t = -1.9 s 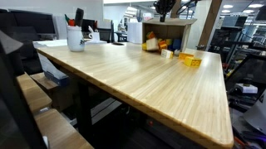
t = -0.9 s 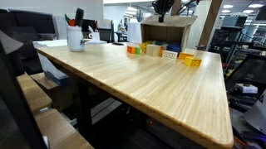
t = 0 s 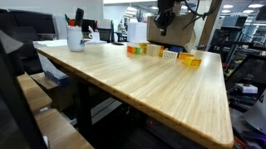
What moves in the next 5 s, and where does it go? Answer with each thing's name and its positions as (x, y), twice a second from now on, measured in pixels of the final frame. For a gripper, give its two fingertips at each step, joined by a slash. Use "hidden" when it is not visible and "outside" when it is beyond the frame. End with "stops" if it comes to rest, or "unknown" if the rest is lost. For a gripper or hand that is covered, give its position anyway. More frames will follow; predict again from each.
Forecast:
cardboard box: (171, 32) (172, 33) (171, 34) (170, 38) stops
gripper: (163, 36)/(163, 36) (164, 39)/(164, 39) (166, 23)/(164, 24) (168, 15)/(161, 17) (173, 18)/(161, 23) (176, 26)/(164, 31) (180, 32)/(170, 37) (181, 39)/(172, 45) (181, 42)/(174, 50) (178, 42)/(171, 50) (174, 43)/(169, 49)

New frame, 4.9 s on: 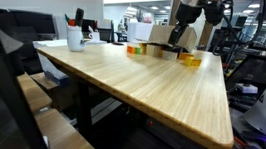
gripper: (175, 42)/(169, 50) (173, 45)/(170, 48) (170, 38)/(169, 39) (169, 13)/(168, 13) outside (178, 17)/(172, 19) (183, 30)/(175, 37) (182, 30)/(175, 37) (184, 35)/(176, 44) (193, 46)/(183, 63) (200, 53)/(191, 76)

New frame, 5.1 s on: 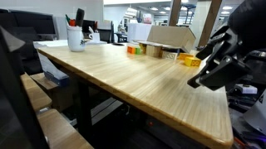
gripper: (199, 58)/(191, 82) (211, 69)/(214, 111) (170, 35)/(166, 52) (172, 17)/(169, 27) (168, 18)/(171, 26) (165, 17)/(168, 20) (165, 20)/(169, 25) (165, 25)/(169, 36) (166, 25)/(165, 36) (165, 30)/(164, 42) (165, 35)/(164, 47)

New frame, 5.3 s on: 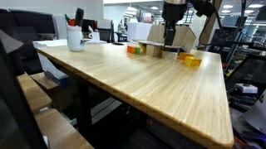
gripper: (165, 38)/(165, 50) (166, 42)/(165, 55) (166, 38)/(164, 45) (166, 26)/(166, 27) (168, 23)/(167, 24) (170, 25)/(168, 34) (172, 31)/(170, 47) (172, 36)/(170, 52) (170, 37)/(168, 53) (166, 37)/(164, 51) (163, 41)/(162, 45)

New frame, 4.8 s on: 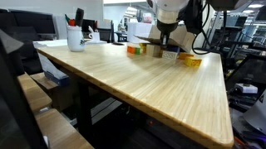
cardboard box: (169, 38) (166, 37) (165, 33) (167, 28) (172, 26) (178, 26) (180, 27) (176, 27) (173, 27) (175, 29) (173, 31)
gripper: (163, 40)/(162, 47) (162, 37)/(162, 39) (164, 23)/(164, 24) (171, 2)/(171, 3) outside outside (189, 9)/(189, 9) (184, 10)/(184, 10) (182, 10)/(182, 11) (185, 13)/(185, 14) (184, 19)/(184, 20)

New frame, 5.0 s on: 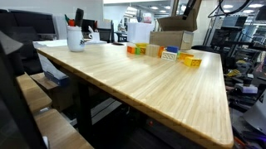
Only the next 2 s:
gripper: (184, 19)/(184, 20) (182, 23)/(182, 23) (181, 24)/(181, 25) (179, 21)/(178, 24) (183, 14)/(186, 19)

